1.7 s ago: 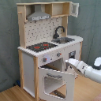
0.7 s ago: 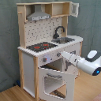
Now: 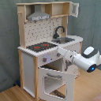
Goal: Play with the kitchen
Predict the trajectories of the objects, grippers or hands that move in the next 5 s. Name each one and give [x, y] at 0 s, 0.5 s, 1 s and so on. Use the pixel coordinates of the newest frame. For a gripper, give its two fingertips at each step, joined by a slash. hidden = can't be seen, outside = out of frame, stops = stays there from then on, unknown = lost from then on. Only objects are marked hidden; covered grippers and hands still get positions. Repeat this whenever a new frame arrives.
white robot gripper: [58, 49]/[64, 50] [59, 43]/[65, 45] [62, 39]/[68, 41] [66, 34]/[71, 38] [70, 30]/[74, 34] [76, 22]/[79, 27] [82, 14]/[84, 21] [88, 7]/[89, 15] [95, 2]/[94, 11] [97, 2]/[94, 10] [98, 2]/[95, 11]

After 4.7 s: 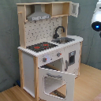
white robot gripper: [97, 2]/[95, 10] [98, 3]/[95, 11] [99, 4]/[95, 13] [99, 5]/[96, 14] [99, 5]/[95, 14] [98, 6]/[94, 14] [97, 6]/[93, 15] [96, 6]/[92, 15] [95, 6]/[92, 14] [94, 5]/[91, 14] [89, 5]/[88, 14]

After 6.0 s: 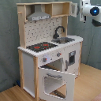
small white microwave door: [74, 10] [71, 10] [68, 10] [66, 10] [63, 10] [62, 9] stops
white robot gripper: [79, 5]/[79, 14] [74, 4]/[74, 13] [69, 4]/[70, 14] [65, 5]/[66, 14] [60, 5]/[62, 14] [57, 5]/[59, 14] [56, 4]/[58, 13] [56, 4]/[58, 12] [57, 7]/[59, 16] [57, 12]/[60, 21] [56, 18]/[59, 27]

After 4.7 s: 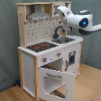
white robot gripper: [56, 13]/[60, 23] [56, 21]/[59, 30] [55, 29]/[58, 38] [54, 35]/[58, 43] [53, 41]/[57, 48] [52, 43]/[56, 50] [51, 46]/[55, 52] [49, 50]/[52, 56] [48, 54]/[51, 59] [47, 57]/[49, 61] [47, 59]/[48, 62]

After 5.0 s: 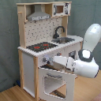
white robot gripper: [47, 59]/[48, 62] [46, 56]/[46, 59] [45, 51]/[46, 56] [45, 50]/[47, 57] [46, 56]/[47, 63] [47, 60]/[49, 69] [48, 64]/[49, 73] [48, 67]/[50, 77] [48, 70]/[52, 80] [50, 72]/[54, 82] [51, 74]/[56, 85]

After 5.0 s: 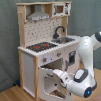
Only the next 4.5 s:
white oven door with window: [56, 86] [56, 86] [57, 86] [57, 85] [57, 83] [56, 82] [55, 80] [53, 78] [52, 77] [51, 77]
white robot gripper: [51, 74]/[56, 85] [53, 76]/[59, 86] [56, 74]/[61, 84] [58, 71]/[63, 81] [60, 69]/[64, 79] [61, 68]/[65, 78] [60, 67]/[64, 76] [60, 65]/[64, 74] [60, 63]/[63, 72] [60, 62]/[63, 70]

